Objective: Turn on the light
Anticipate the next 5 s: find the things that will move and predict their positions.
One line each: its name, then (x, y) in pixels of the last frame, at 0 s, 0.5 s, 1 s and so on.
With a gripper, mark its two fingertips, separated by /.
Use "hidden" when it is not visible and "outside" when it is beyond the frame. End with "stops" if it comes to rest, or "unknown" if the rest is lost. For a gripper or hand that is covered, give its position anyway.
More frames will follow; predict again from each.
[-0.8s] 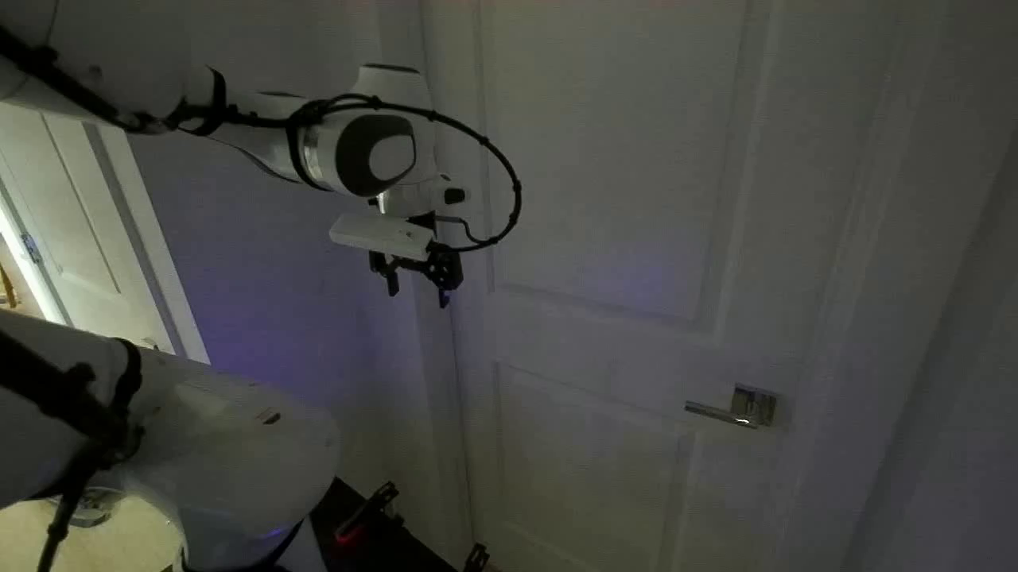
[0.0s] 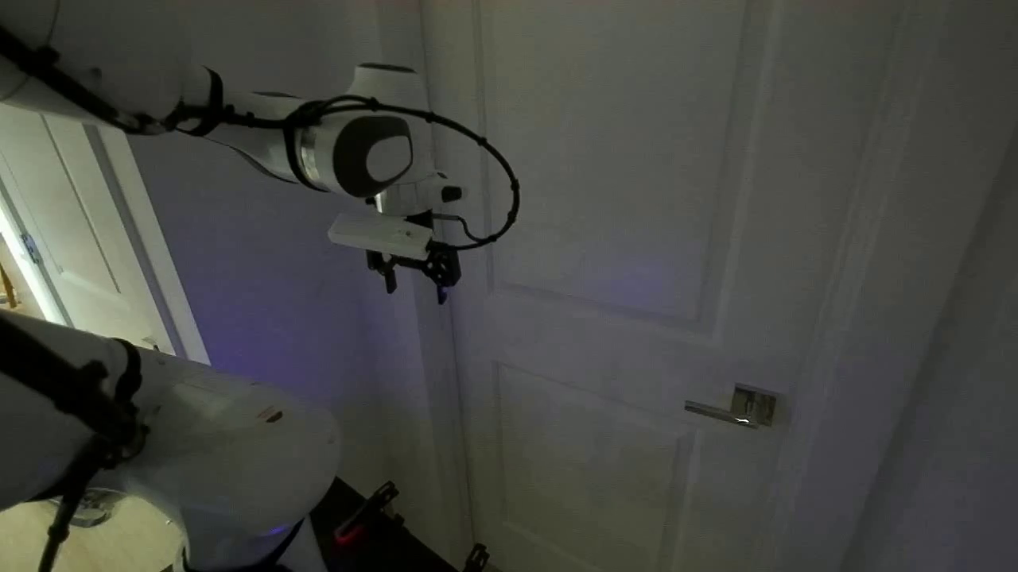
gripper: (442, 301)/(396, 291) (410, 276)/(362, 272) (374, 246)/(328, 246) (360, 249)/(315, 249) (341, 251)/(319, 252) (343, 229)/(342, 229) (338, 223)/(338, 223) (340, 230)/(340, 230) (340, 229)/(340, 229) (331, 235)/(331, 235) (333, 235)/(333, 235)

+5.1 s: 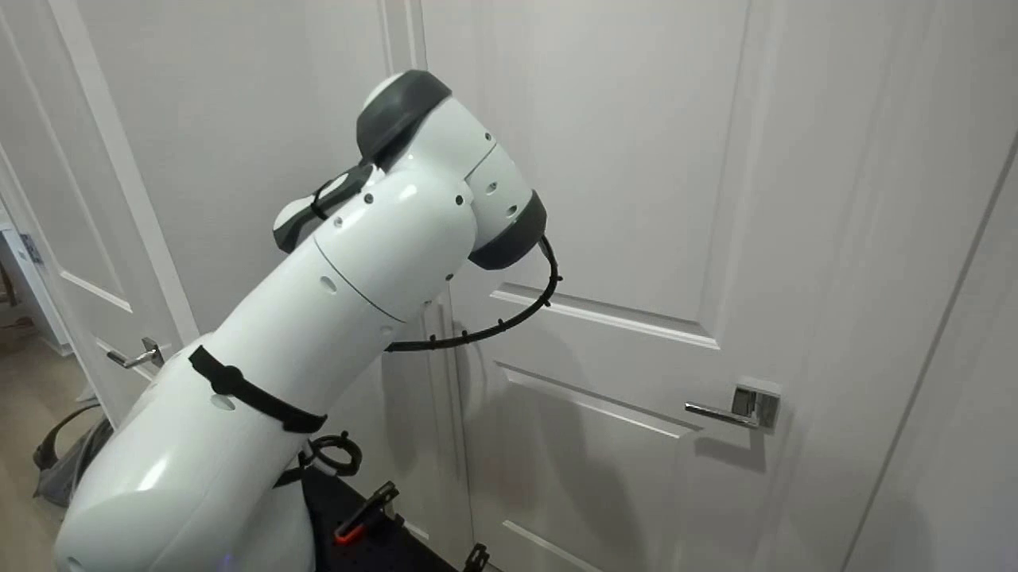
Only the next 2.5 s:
gripper: (335, 234)/(335, 234) (336, 255)/(335, 255) (343, 283)/(342, 283) (366, 299)/(354, 301) (389, 297)/(355, 304) (398, 297)/(358, 304)

